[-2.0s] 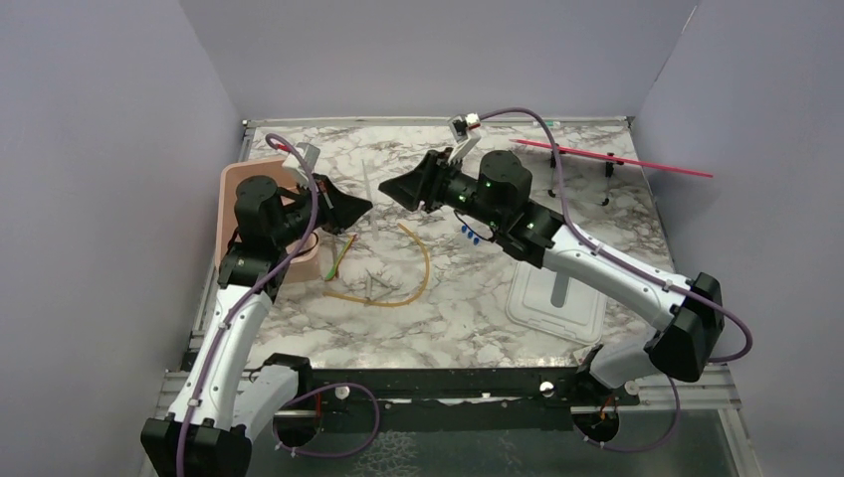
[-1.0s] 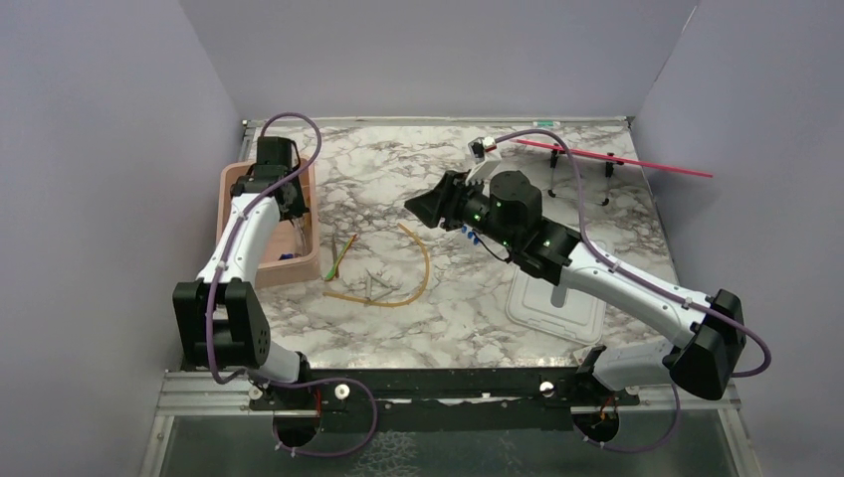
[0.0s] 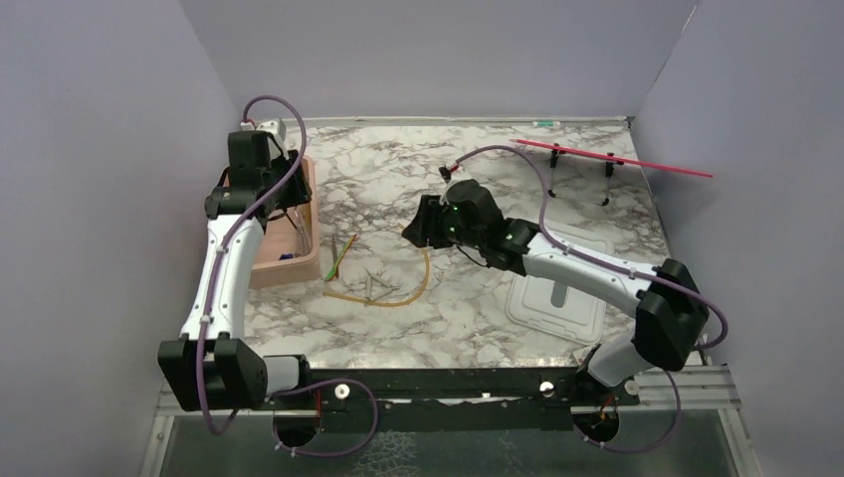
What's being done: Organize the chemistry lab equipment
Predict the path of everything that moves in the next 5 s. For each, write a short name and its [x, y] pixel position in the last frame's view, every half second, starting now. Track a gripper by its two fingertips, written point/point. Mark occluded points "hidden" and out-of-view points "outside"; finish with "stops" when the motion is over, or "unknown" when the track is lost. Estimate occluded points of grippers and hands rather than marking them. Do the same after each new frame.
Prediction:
wire clay triangle: [376, 283] [376, 283] [376, 283] [378, 280] [386, 263] [380, 240] [375, 240] [373, 237] hidden [290, 220] [289, 231]
robot's left gripper: [294, 193]/[310, 190] [304, 184]/[327, 183] [300, 186]/[324, 184] [300, 188]/[325, 185] [321, 198]/[346, 195] [370, 212]/[385, 219] [381, 214]/[384, 218] [376, 210]/[380, 213] [323, 183]/[330, 181] [275, 204]/[282, 201] [285, 233]/[292, 230]
robot's right gripper: [404, 233]/[419, 232] [387, 272]/[405, 264] [384, 288]/[398, 278] [384, 281]/[386, 280] [390, 259]/[390, 259] [381, 229]/[381, 229] [381, 229]/[381, 229] [380, 228]/[388, 220] [392, 220]/[403, 212] [398, 230]/[409, 222] [401, 236]/[411, 228]

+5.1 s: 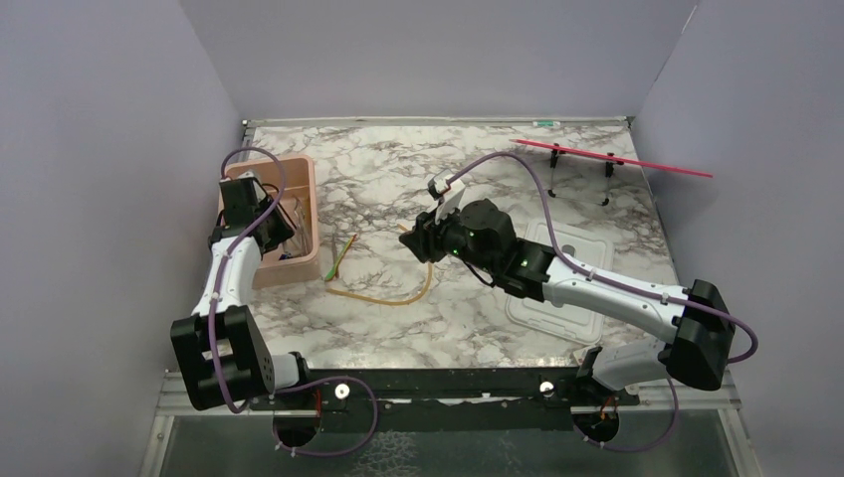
green and orange plastic spatulas: [340, 258] [340, 258] [340, 258] [340, 258] [340, 258] [340, 258] [340, 258] [341, 259] [342, 253] [336, 222] [301, 216]
robot's left gripper: [285, 233]/[291, 230] [285, 236]/[291, 233] [273, 242]/[279, 238] [251, 244]/[270, 232] [276, 197]/[296, 189] [352, 217]/[369, 217] [341, 241]/[355, 243] [340, 251]/[350, 254] [348, 254]/[348, 255] [344, 207]/[344, 207] [282, 195]/[282, 195]
robot's right gripper: [401, 236]/[411, 228] [400, 237]/[411, 229] [400, 237]/[411, 229] [400, 238]/[410, 230] [398, 242]/[409, 237] [425, 242]/[435, 241] [428, 251]/[438, 250] [429, 250]/[438, 249] [430, 247]/[439, 246] stops

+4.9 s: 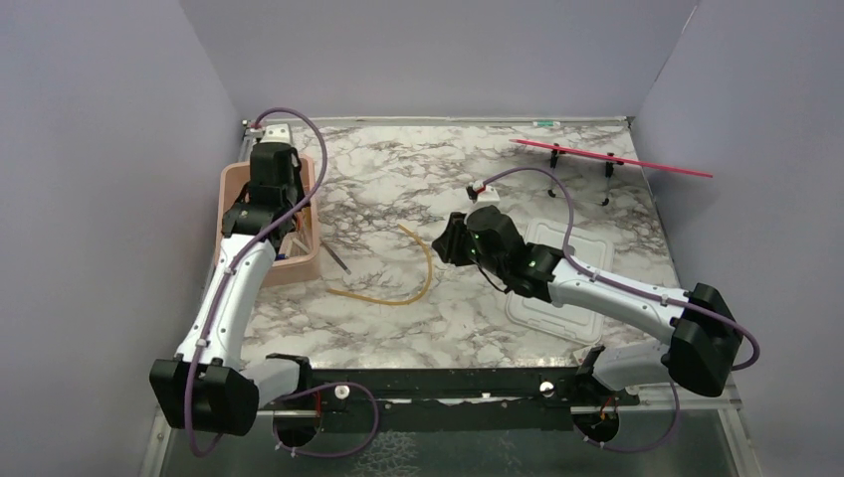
green and orange plastic spatulas: [299, 213] [305, 225] [307, 231] hidden [307, 227] stops
yellow rubber tubing: [394, 277] [394, 277] [394, 277] [394, 277] [394, 277] [394, 277] [394, 273] [373, 240] [273, 137] [271, 173] [265, 200]
robot's left gripper: [292, 192]/[292, 192] [301, 215]/[301, 215] [293, 213]/[301, 210] [339, 195]/[351, 193] [420, 267]/[436, 270] [420, 283]/[431, 286] [426, 288]/[426, 288] [419, 216]/[419, 216] [321, 137]/[321, 137] [254, 155]/[254, 155] [262, 191]/[262, 191]
robot's right gripper: [434, 243]/[444, 242] [435, 247]/[444, 246] [431, 248]/[440, 247] [434, 246]/[443, 245] [480, 237]/[491, 241] [493, 239]/[504, 244] stops

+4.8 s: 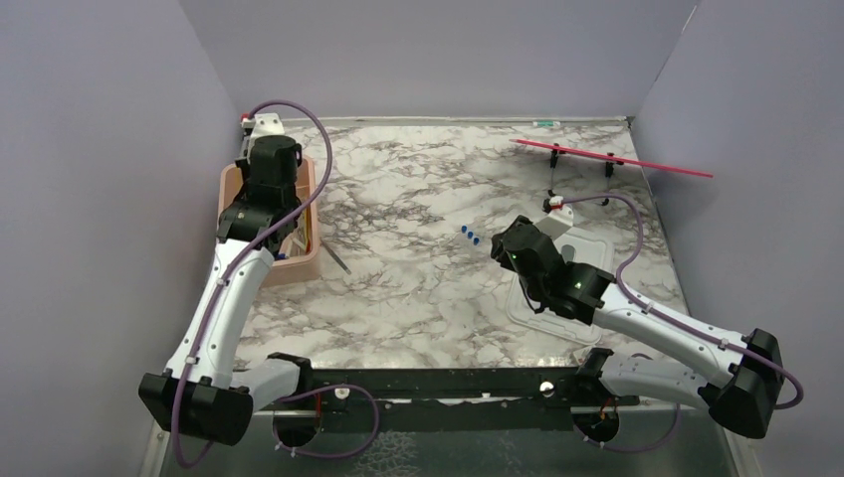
metal tweezers: [335, 257] [335, 257] [335, 257] [336, 257] [336, 257] [336, 257] [336, 257] [337, 257] [343, 258] [358, 259] [375, 261]
yellow rubber tubing: [270, 195] [256, 207] [253, 221] [276, 233] stops
robot's left gripper: [257, 182]/[257, 182] [270, 211]/[270, 211] [294, 233]/[294, 233] [313, 230]/[313, 230] [300, 222]/[312, 213] [306, 197]/[322, 190] [304, 180]/[321, 176] [294, 175]/[315, 171] stops
robot's right gripper: [496, 236]/[506, 240] [495, 236]/[506, 241] [495, 236]/[505, 241] [495, 238]/[506, 242] [494, 238]/[505, 243] [454, 244]/[466, 244] [358, 254]/[374, 245] [333, 261]/[349, 256] [329, 260]/[336, 258] [357, 257]/[361, 256] [367, 261]/[380, 254]

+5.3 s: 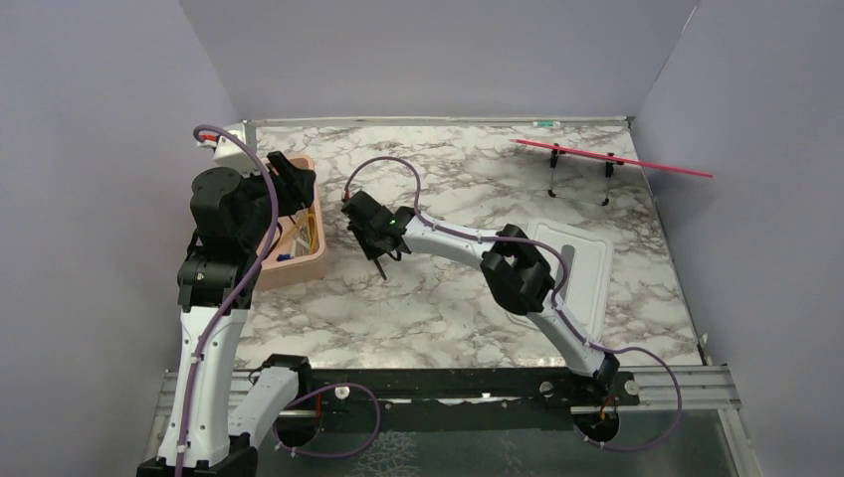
metal tweezers: [376, 261] [394, 257] [402, 211] [397, 214] [384, 207] [357, 188] [306, 205] [297, 214] [299, 221] [301, 227] [304, 228]
robot's left gripper: [290, 175]/[312, 171] [308, 192]/[337, 187] [375, 222]/[394, 220] [392, 221]/[401, 218] [398, 221]/[398, 221] [362, 201]/[362, 201] [296, 217]/[296, 217] [299, 227]/[301, 226] [297, 206]/[307, 203] [314, 198]/[329, 193] [320, 199]/[335, 194]
robot's right gripper: [368, 253]/[372, 251] [387, 243]/[388, 242] [402, 197]/[402, 197] [393, 202]/[393, 202] [391, 201]/[395, 203] [400, 190]/[412, 193] [415, 213]/[428, 216] [427, 215]/[440, 218] [430, 218]/[444, 221] [447, 214]/[462, 217] [470, 215]/[486, 219]

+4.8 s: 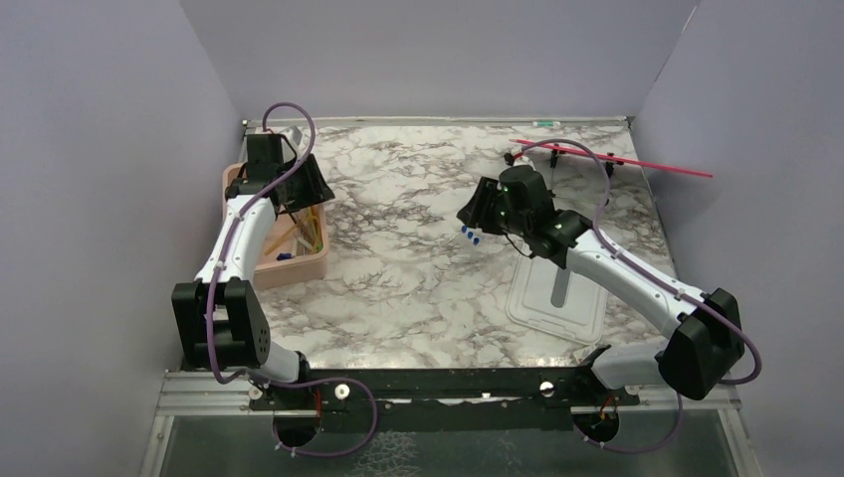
clear plastic pipette: [307, 232] [309, 232] [328, 232] [364, 232] [368, 232] [368, 232] hidden [368, 232] [368, 232] hidden [368, 232]
wire clay triangle: [303, 242] [305, 242] [323, 244] [357, 246] [361, 248] [361, 248] hidden [361, 248] [361, 248] hidden [361, 248]
green and orange plastic spatulas: [315, 227] [316, 228] [337, 230] [373, 232] [377, 232] [377, 232] hidden [377, 232] [377, 232] hidden [377, 232]
metal tweezers: [303, 228] [305, 228] [324, 228] [360, 227] [363, 227] [363, 227] [363, 227] [363, 227] [363, 227] hidden [363, 227]
yellow rubber tubing: [283, 237] [286, 237] [306, 237] [340, 238] [344, 240] [344, 240] hidden [344, 240] [344, 240] hidden [344, 240]
pink plastic bin: [276, 221] [278, 221] [300, 221] [336, 223] stops
white plastic lid: [561, 281] [561, 281] [561, 281] [562, 281] [562, 281] [564, 274] [558, 259] [546, 256] [535, 240] [514, 212] [409, 150]
robot's left gripper: [320, 200]/[334, 195] [314, 202]/[330, 197] [343, 210]/[354, 208] [382, 214]/[391, 213] [383, 199]/[396, 197] [410, 205]/[432, 204] [482, 245]/[505, 251] [512, 261]/[524, 266] [518, 262]/[522, 263] [489, 239]/[493, 241] [395, 174]/[400, 174]
robot's right gripper: [461, 213]/[477, 217] [475, 220]/[491, 224] [498, 234]/[515, 240] [522, 242]/[534, 247] [527, 250]/[530, 251] [538, 234]/[538, 234] [536, 220]/[537, 220] [526, 219]/[527, 219] [525, 210]/[530, 213] [525, 181]/[541, 183] [499, 177]/[516, 180]

